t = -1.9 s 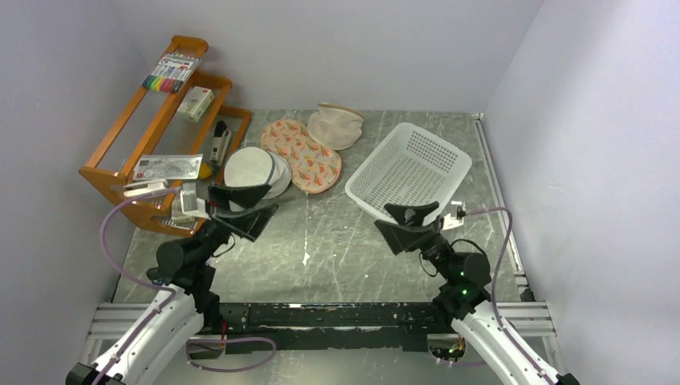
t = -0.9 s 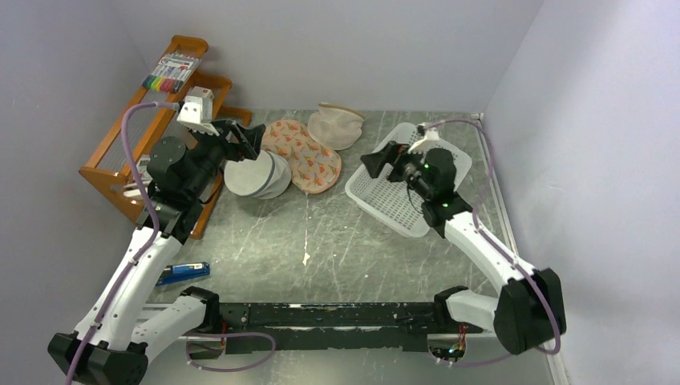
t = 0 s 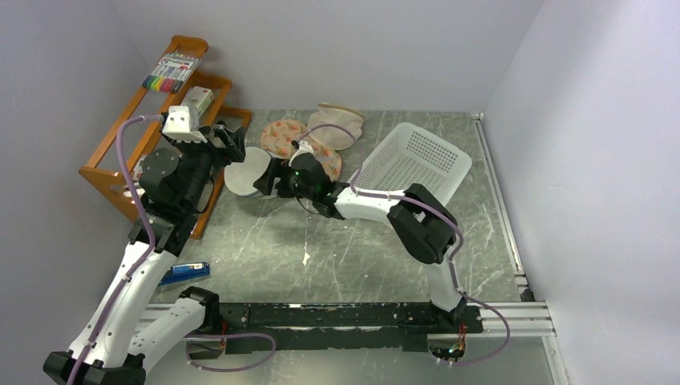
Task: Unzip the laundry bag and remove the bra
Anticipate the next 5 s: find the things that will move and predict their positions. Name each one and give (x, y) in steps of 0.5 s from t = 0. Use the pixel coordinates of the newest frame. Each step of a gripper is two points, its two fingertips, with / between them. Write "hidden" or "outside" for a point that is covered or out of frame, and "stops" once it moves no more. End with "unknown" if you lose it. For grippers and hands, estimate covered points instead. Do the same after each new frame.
white cylindrical mesh laundry bag: (257, 173) (257, 173) (262, 178) (281, 196) (296, 207) (303, 205) (304, 206) (307, 207) (313, 212) stops
robot's left gripper: (209, 126)/(241, 127) (212, 126)/(244, 127) (219, 127)/(250, 129) (241, 131)/(269, 137) (282, 165)/(305, 180) (283, 205)/(298, 229) (291, 214)/(298, 238) (293, 216)/(295, 223) (301, 220)/(301, 220) (304, 223)/(304, 223) (302, 216)/(302, 216)
robot's right gripper: (255, 184)/(275, 185) (252, 188)/(265, 192) (260, 193)/(261, 193) (288, 199)/(289, 200) (317, 215)/(317, 215) (325, 210)/(326, 211) (324, 209)/(325, 210) (324, 207)/(325, 208) (325, 189)/(333, 188) (340, 186)/(358, 177) (314, 220)/(328, 206)

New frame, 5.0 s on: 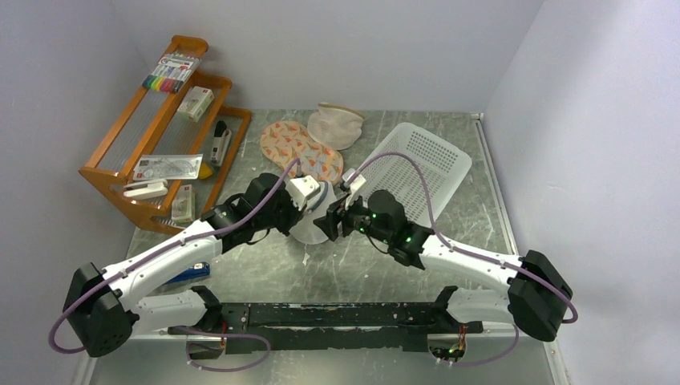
robot's left gripper: (302, 216)/(302, 216) (303, 216)/(303, 216) (304, 217)/(304, 217) (305, 217)/(305, 217) (305, 217)/(305, 217) (305, 217)/(305, 217) (306, 219)/(309, 222) (315, 206)/(327, 224) (313, 206)/(322, 213) (314, 210)/(315, 210) (309, 209)/(309, 209)
robot's right gripper: (314, 220)/(328, 206) (308, 218)/(317, 211) (308, 214)/(315, 209) (314, 210)/(316, 209) (313, 210)/(314, 209) (326, 197)/(327, 197) (325, 201)/(325, 200) (322, 205)/(323, 204) (321, 209)/(322, 208) (325, 208)/(325, 207) (334, 201)/(335, 200)

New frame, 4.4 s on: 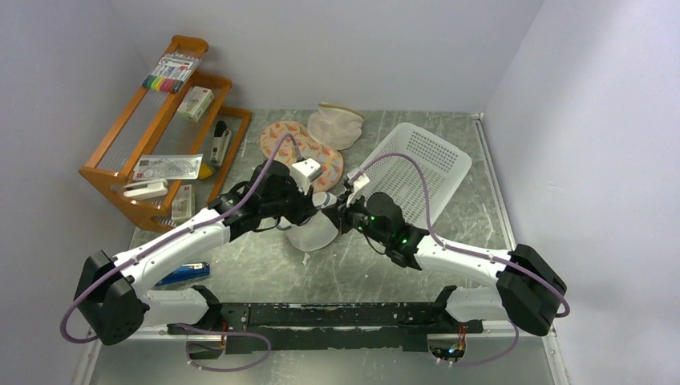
white cylindrical mesh laundry bag: (311, 221) (310, 222) (310, 223) (309, 224) (310, 226) (311, 228) (311, 230) (309, 230) (308, 232) (303, 234) (300, 236)
robot's right gripper: (323, 208)/(324, 208) (335, 200)/(335, 200) (327, 204)/(328, 204) (320, 212)/(321, 211) (329, 202)/(329, 201) (333, 201)/(334, 201) (323, 211)/(323, 211) (319, 211)/(320, 210) (329, 202)/(329, 201) (319, 211)/(319, 210) (310, 213)/(310, 213)

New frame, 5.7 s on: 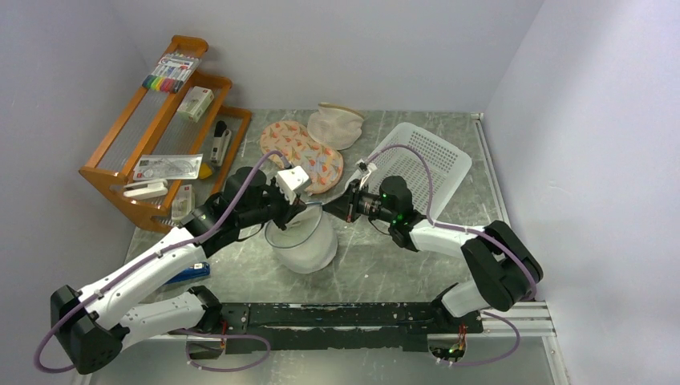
white cylindrical mesh laundry bag: (302, 238) (301, 239) (299, 240) (304, 239) (303, 241) (302, 242) (307, 239) (306, 237) (299, 230) (294, 226) (292, 226)
pale green bra: hidden hidden hidden (299, 237) (299, 240) (297, 240) (302, 241) (303, 241) (303, 235) (305, 227) (309, 226)
robot's left gripper: (306, 206)/(306, 206) (305, 206)/(310, 213) (308, 211)/(308, 211) (304, 204)/(304, 204) (305, 208)/(310, 215) (306, 211)/(306, 211) (307, 212)/(307, 212) (302, 212)/(302, 212) (293, 196)/(293, 196) (283, 190)/(283, 190) (278, 191)/(278, 191)
robot's right gripper: (323, 206)/(323, 206) (317, 211)/(317, 211) (313, 213)/(314, 213) (321, 205)/(321, 205) (315, 212)/(315, 212) (313, 212)/(314, 212) (317, 209)/(317, 209) (315, 212)/(316, 212) (318, 200)/(331, 194) (322, 219)/(344, 207) (334, 221)/(335, 220)

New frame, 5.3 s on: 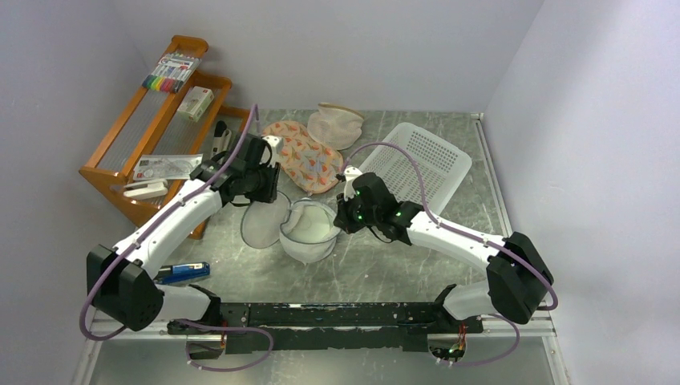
pale green bra: (311, 225) (309, 227) (307, 228) (305, 226) (304, 221) (304, 221) (304, 221) (304, 221) (302, 221) (300, 220) (299, 217)
robot's left gripper: (267, 194)/(276, 196) (253, 190)/(276, 195) (276, 228)/(294, 231) (286, 227)/(286, 227) (288, 212)/(288, 212) (290, 215)/(290, 215) (291, 215)/(291, 215) (291, 215)/(291, 215) (292, 215)/(292, 215) (285, 209)/(297, 217) (274, 197)/(292, 211)
robot's right gripper: (334, 223)/(335, 222) (333, 222)/(333, 222) (329, 222)/(330, 221) (328, 223)/(330, 221) (321, 223)/(329, 217) (308, 212)/(325, 199) (287, 228)/(301, 220) (280, 230)/(296, 222) (294, 223)/(295, 222) (300, 221)/(301, 221) (301, 219)/(302, 219)

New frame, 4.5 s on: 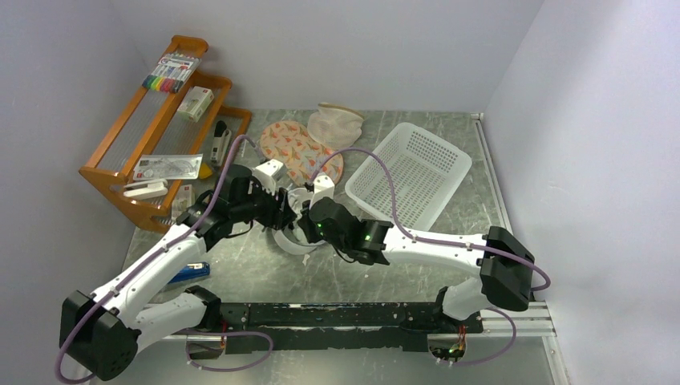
pale green bra: (300, 220) (299, 217) (299, 210) (303, 198) (311, 178) (366, 164) (398, 163) (408, 178) (413, 193) stops
robot's left gripper: (285, 209)/(297, 217) (274, 197)/(293, 211) (269, 194)/(288, 208) stops
robot's right gripper: (300, 221)/(301, 221) (301, 219)/(302, 219) (299, 203)/(300, 203) (304, 192)/(305, 192) (318, 166)/(320, 165) (375, 144)/(378, 144) (404, 148)/(407, 148) (422, 150)/(424, 150) (424, 164)/(425, 165) (384, 154)/(413, 158) (364, 160)/(393, 160)

